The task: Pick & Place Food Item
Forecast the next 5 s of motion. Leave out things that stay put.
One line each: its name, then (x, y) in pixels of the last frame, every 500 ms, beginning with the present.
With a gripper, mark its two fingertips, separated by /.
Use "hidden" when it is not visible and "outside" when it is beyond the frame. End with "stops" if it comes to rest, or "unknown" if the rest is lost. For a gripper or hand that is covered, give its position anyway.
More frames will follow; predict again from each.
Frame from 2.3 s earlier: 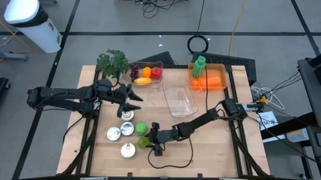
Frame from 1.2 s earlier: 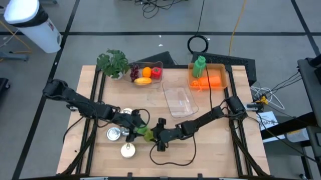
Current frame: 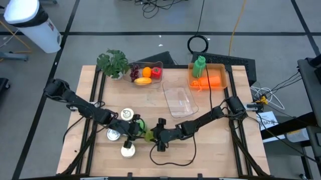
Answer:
robot's left gripper: (146, 133)/(145, 138) (145, 134)/(145, 137) (147, 132)/(147, 133) (148, 132)/(148, 132) (147, 131)/(146, 138) (152, 131)/(149, 139) (151, 131)/(150, 136) (151, 133)/(150, 134) (152, 131)/(152, 131) (147, 126)/(147, 127) (152, 133)/(150, 141)

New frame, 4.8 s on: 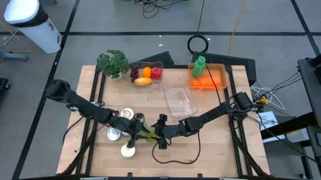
green pear: (151, 134) (151, 134) (151, 134) (151, 132) (151, 131) (152, 117) (152, 96) (152, 75) (154, 79) stops
robot's left gripper: (150, 133)/(149, 138) (153, 132)/(152, 140) (152, 133)/(151, 139) (151, 136)/(150, 138) (150, 134)/(150, 134) (147, 111)/(147, 111) (147, 81)/(147, 81) (152, 71)/(152, 72) (154, 77)/(154, 77) (156, 74)/(157, 76) (153, 70)/(155, 75)
robot's right gripper: (150, 137)/(151, 128) (150, 137)/(151, 127) (150, 137)/(151, 127) (150, 137)/(151, 127) (151, 137)/(151, 127) (158, 129)/(159, 118) (160, 126)/(161, 116) stops

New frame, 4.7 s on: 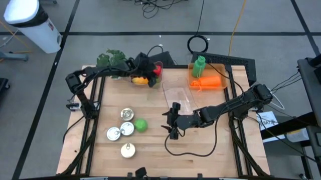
green apple: (140, 125) (140, 125) (140, 125) (140, 125) (140, 125) (140, 125) (139, 125) (141, 124) (144, 123) (146, 120) (148, 118)
robot's left gripper: (156, 75)/(158, 78) (147, 75)/(149, 81) (138, 102)/(138, 108) (133, 107)/(132, 112) (132, 104)/(132, 110) (132, 105)/(132, 110) (132, 105)/(132, 110) (135, 116)/(133, 122) (138, 119)/(137, 126) (145, 115)/(144, 121) (145, 115)/(144, 121)
robot's right gripper: (161, 125)/(162, 115) (161, 125)/(162, 115) (158, 127)/(159, 117) (151, 133)/(151, 122) (143, 130)/(141, 118) (141, 131)/(139, 119) (139, 129)/(138, 120) (139, 129)/(138, 119) (145, 124)/(147, 114) (148, 122)/(150, 112) (147, 121)/(149, 112)

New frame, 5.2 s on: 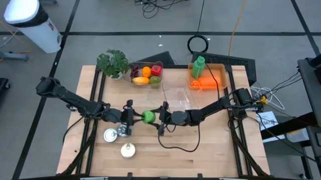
green apple: (148, 117) (147, 116) (145, 105) (137, 75) (136, 71) stops
robot's left gripper: (144, 117)/(144, 119) (145, 116)/(145, 116) (142, 104)/(142, 105) (136, 75)/(137, 75) (136, 68)/(136, 68) (138, 71)/(138, 71) (138, 67)/(138, 68) (138, 66)/(138, 67) (136, 63)/(140, 66) (132, 75)/(133, 80) (118, 111)/(119, 114)
robot's right gripper: (147, 121)/(149, 112) (147, 122)/(150, 111) (152, 121)/(154, 108) (161, 118)/(163, 106) (161, 114)/(164, 102) (161, 114)/(164, 102) (161, 114)/(164, 102) (161, 114)/(164, 102) (161, 114)/(164, 102) (161, 115)/(164, 103) (161, 125)/(162, 113)

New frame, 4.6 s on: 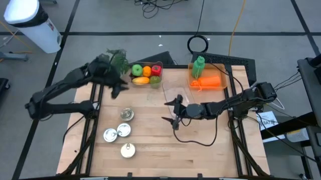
silver-lidded can: (110, 135) (110, 135) (110, 135) (112, 136) (119, 136) (133, 134) (142, 133) stops
silver-lidded can: (124, 130) (124, 130) (124, 130) (124, 130) (128, 127) (138, 122) (144, 120) (144, 120) (146, 120) (151, 121) (155, 122)
gold-lidded can: (127, 114) (127, 114) (127, 114) (127, 114) (127, 114) (127, 114) (127, 114) (129, 115) (133, 116) (137, 117) (141, 118)
robot's left gripper: (128, 83)/(129, 87) (117, 115)/(118, 117) (119, 125)/(120, 129) (115, 136)/(116, 137) (116, 136)/(116, 137) (136, 133)/(137, 134) (136, 118)/(136, 119) (125, 110)/(129, 114) (143, 118)/(145, 123) (141, 116)/(142, 119) (135, 112)/(137, 115)
robot's right gripper: (161, 116)/(163, 104) (162, 128)/(161, 115) stops

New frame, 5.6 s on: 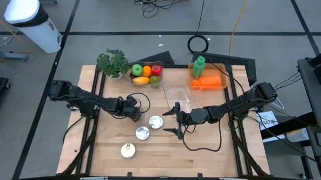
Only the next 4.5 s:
robot's left gripper: (129, 108)/(132, 111) (131, 110)/(132, 110) (133, 111)/(133, 111) (133, 115)/(134, 116) (123, 111)/(127, 114) (125, 111)/(129, 115) (124, 110)/(128, 114) (122, 110)/(127, 112) (117, 111)/(121, 114) (133, 121)/(135, 124)

